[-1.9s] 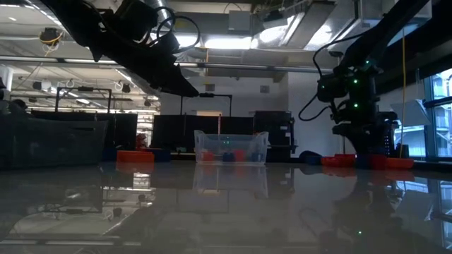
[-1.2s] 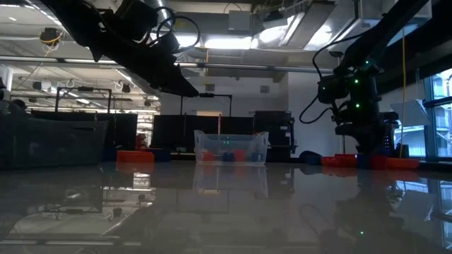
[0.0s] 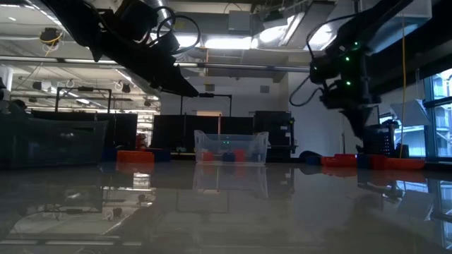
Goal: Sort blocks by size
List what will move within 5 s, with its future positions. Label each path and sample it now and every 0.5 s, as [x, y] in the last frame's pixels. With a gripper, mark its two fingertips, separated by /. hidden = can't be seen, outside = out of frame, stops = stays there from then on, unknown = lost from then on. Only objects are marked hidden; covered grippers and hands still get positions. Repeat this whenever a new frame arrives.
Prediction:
blue block: [367, 142] [315, 128] [263, 120] [249, 143] [244, 157] stops
robot's left gripper: [193, 96]/[197, 96] [193, 95]/[196, 96] [193, 95]/[196, 96] [193, 96]/[196, 96] [167, 102]/[172, 102] [140, 119]/[145, 120] [179, 70]/[182, 69] [160, 57]/[156, 49] [68, 44]/[56, 20] outside outside
robot's right gripper: [356, 136]/[356, 136] [306, 127]/[306, 127] [251, 114]/[252, 114] [241, 117]/[243, 120] [251, 105]/[255, 110] [246, 108]/[248, 111] [247, 110]/[250, 112] [250, 113]/[252, 115] [250, 113]/[252, 115] [252, 115]/[254, 117] [254, 117]/[256, 119]

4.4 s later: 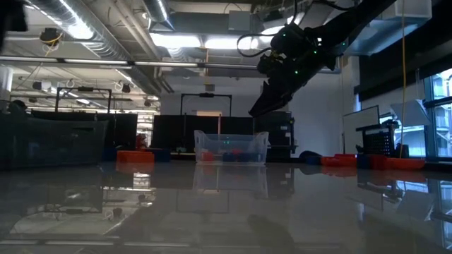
robot's left gripper: outside outside outside outside outside [26, 146]/[15, 149] [45, 122]/[18, 126] outside outside outside [90, 72]/[79, 65]
robot's right gripper: [251, 114]/[253, 117] [253, 116]/[255, 119] [254, 117]/[256, 120] [254, 117]/[257, 121] [257, 120]/[260, 124] [260, 122]/[263, 126] [260, 121]/[262, 126] [262, 123]/[265, 127] [262, 124]/[265, 128] [264, 119]/[265, 123] [280, 72]/[279, 78]

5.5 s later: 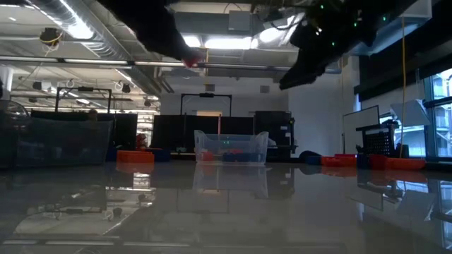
gray translucent bin: [55, 142] [55, 142] [55, 142] [55, 142] [55, 142] [55, 142] [55, 142] [57, 142] [61, 142] [65, 142] [66, 142]
orange block: [192, 59] [208, 90] [214, 113] [213, 131] [213, 149] [213, 156] stops
robot's left gripper: [192, 62]/[194, 60] [210, 86]/[215, 86] [219, 112]/[226, 114] [210, 90]/[218, 90] [152, 64]/[147, 53] [15, 39]/outside outside outside outside [6, 138]/[4, 120] [26, 124]/outside
robot's right gripper: [280, 84]/[281, 89] [276, 85]/[278, 89] [276, 86]/[278, 90] [279, 90]/[281, 94] [283, 95]/[284, 99] [284, 96]/[285, 100] [285, 98]/[286, 101] [286, 100]/[288, 102] stops

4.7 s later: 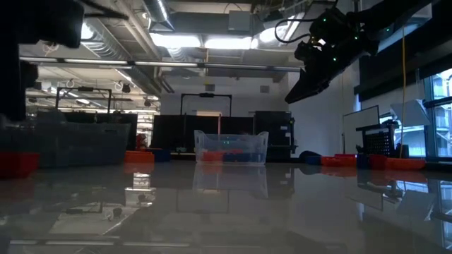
red block: [16, 164] [16, 163] [17, 165] [20, 165] [30, 127] [174, 56] [223, 87] [222, 120] [220, 148] [220, 154] [220, 154]
robot's left gripper: [19, 118]/[9, 95] [23, 146]/outside [29, 159]/outside [26, 169]/[11, 172] [44, 127]/[29, 123] [177, 60]/[178, 57] [222, 91]/[226, 90] [219, 119]/[224, 119] [215, 116]/[224, 116] [214, 80]/[221, 78] [199, 64]/[202, 58]

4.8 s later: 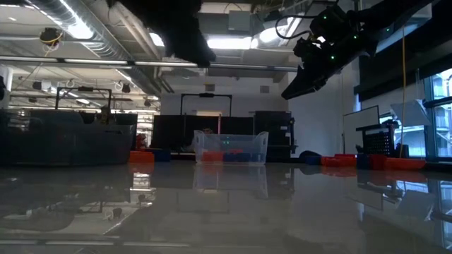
robot's left gripper: [207, 65]/[212, 60] [175, 56]/[172, 43] [38, 60]/[7, 28] outside outside outside outside outside outside outside [123, 58]/[125, 47]

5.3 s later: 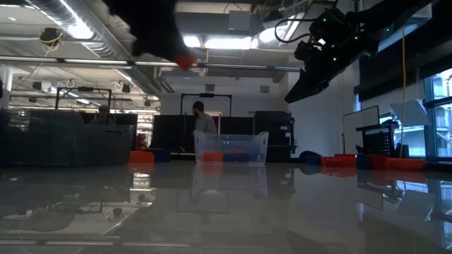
orange block: [185, 61] [218, 99] [213, 126] [208, 152] [208, 157] stops
robot's left gripper: [186, 63]/[190, 58] [215, 100]/[220, 100] [209, 128]/[216, 129] [210, 113]/[220, 113] [209, 69]/[214, 66] [174, 70]/[168, 63] [138, 78]/[127, 68] [45, 63]/[25, 41] outside outside outside

